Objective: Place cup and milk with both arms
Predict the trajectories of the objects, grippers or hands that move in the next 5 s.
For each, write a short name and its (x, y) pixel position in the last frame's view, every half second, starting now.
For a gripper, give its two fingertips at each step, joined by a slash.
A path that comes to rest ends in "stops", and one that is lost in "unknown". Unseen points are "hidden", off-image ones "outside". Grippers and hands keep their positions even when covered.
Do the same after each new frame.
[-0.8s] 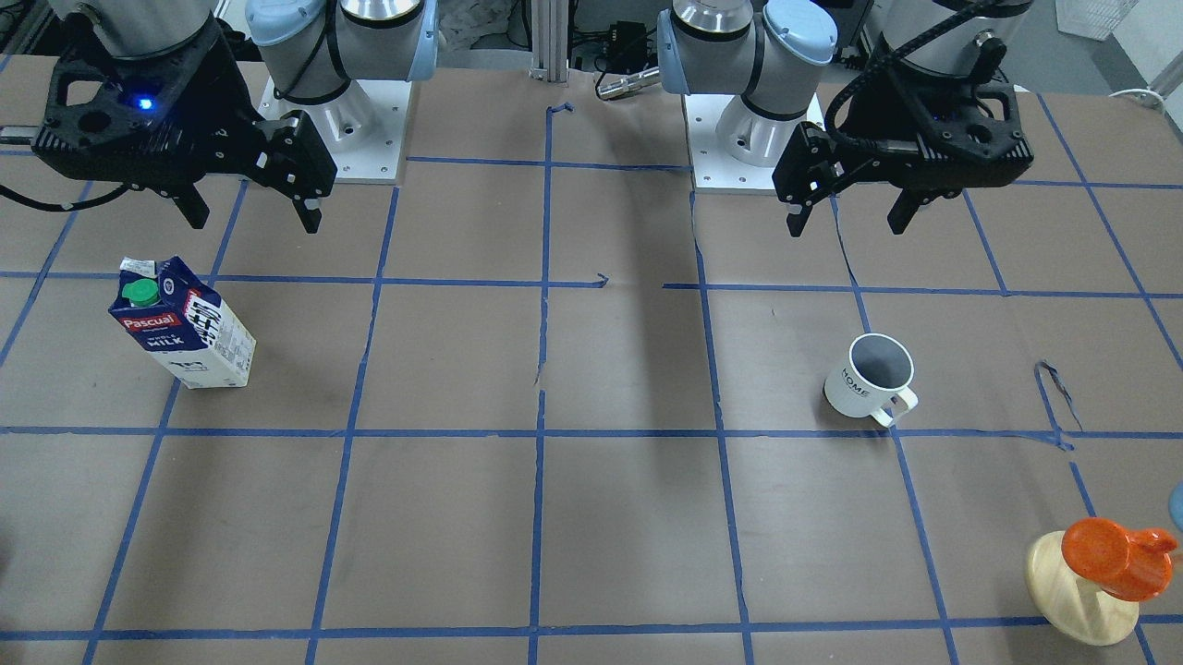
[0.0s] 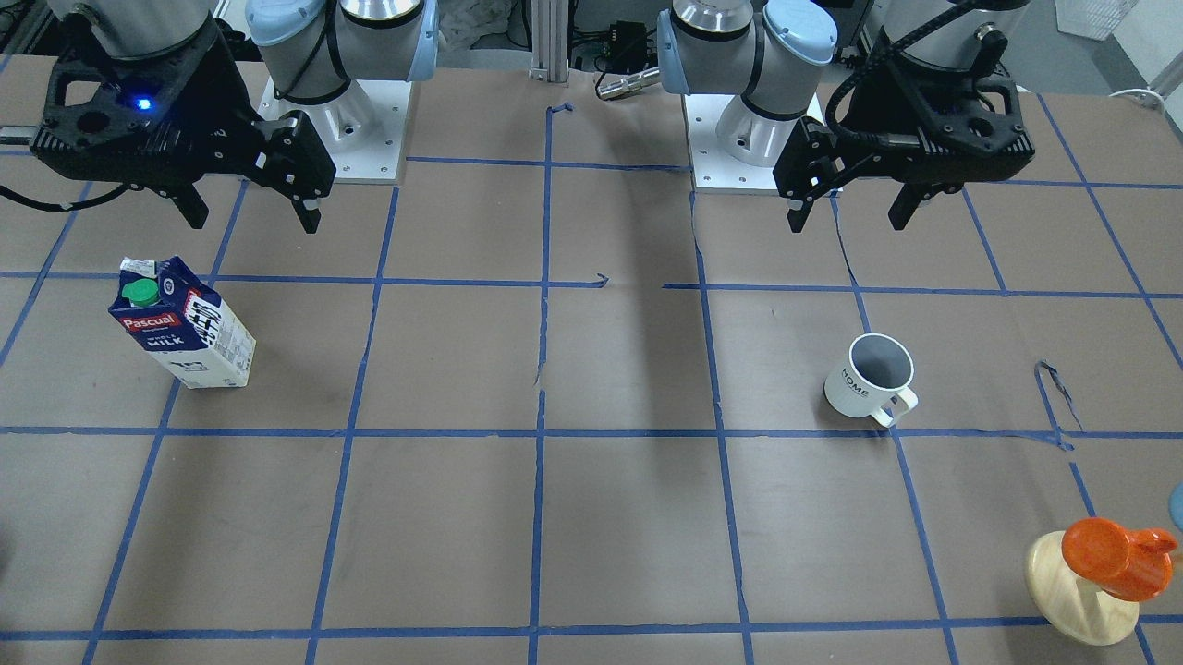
white mug: (871, 379) (871, 379) (871, 379) (871, 379) (871, 379) (871, 379) (871, 379) (871, 379) (859, 381) (829, 382) (669, 362)
robot's left gripper: (889, 224)/(797, 227) (889, 224)/(797, 227) (889, 225)/(797, 228) (889, 225)/(797, 228) (908, 233)/(817, 234) (968, 288)/(889, 283) (958, 351)/(891, 345) (934, 367)/(877, 362) (899, 373)/(886, 372) (864, 378)/(861, 378) (703, 368)/(700, 369)
robot's right gripper: (310, 225)/(208, 221) (311, 225)/(209, 221) (312, 226)/(210, 222) (311, 226)/(209, 222) (307, 228)/(204, 224) (282, 238)/(181, 235) (196, 261)/(103, 263) (188, 280)/(106, 282) (196, 289)/(119, 290) (177, 294)/(136, 296) (159, 295)/(123, 296)

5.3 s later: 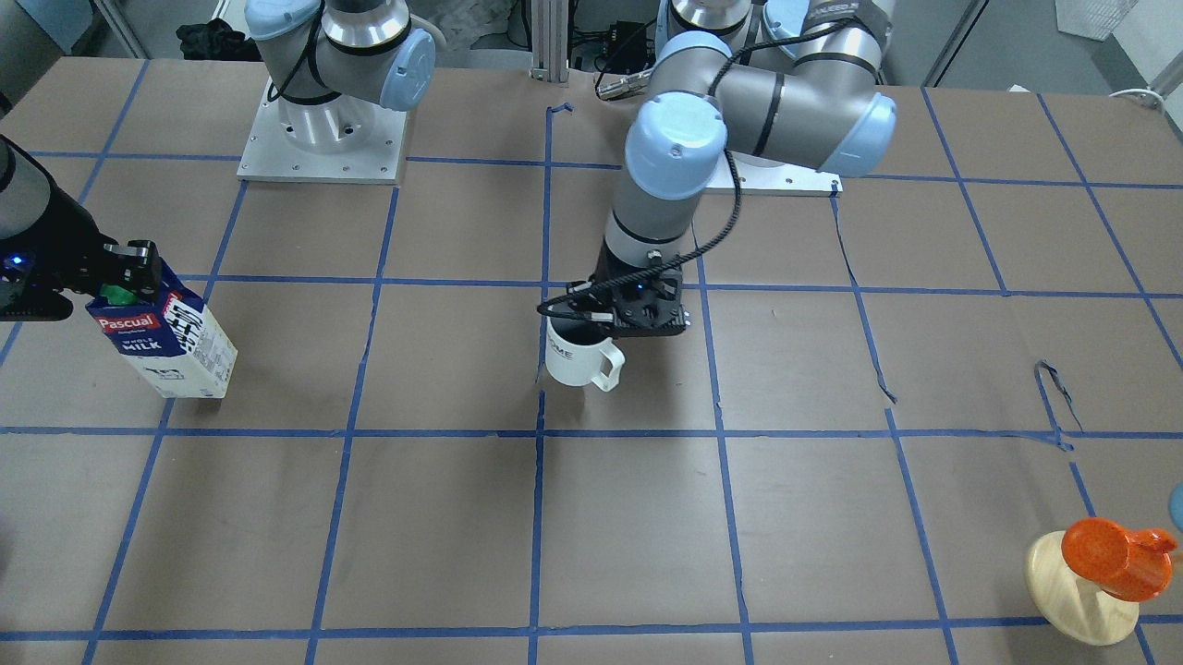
blue and white milk carton: (165, 334) (251, 329) (338, 323) (385, 319) (420, 315) (456, 311) (466, 310) stops
white mug: (580, 351) (566, 343) (552, 334) stops
robot's left gripper: (618, 336)/(615, 336) (573, 311)/(570, 311) (582, 322)/(563, 323) (680, 322)/(611, 327) (815, 296)/(734, 296) (864, 270)/(773, 267) (863, 280)/(772, 275) (897, 254)/(802, 251) (909, 243)/(813, 243) (912, 240)/(817, 242) (925, 228)/(835, 232)
robot's right gripper: (156, 296)/(119, 296) (250, 291)/(213, 291) (333, 281)/(298, 280) (414, 265)/(381, 263) (471, 263)/(439, 261) (483, 274)/(449, 272) (497, 274)/(424, 271) (469, 235)/(379, 231) (385, 229)/(284, 224) (325, 230)/(220, 227) (328, 228)/(223, 225)

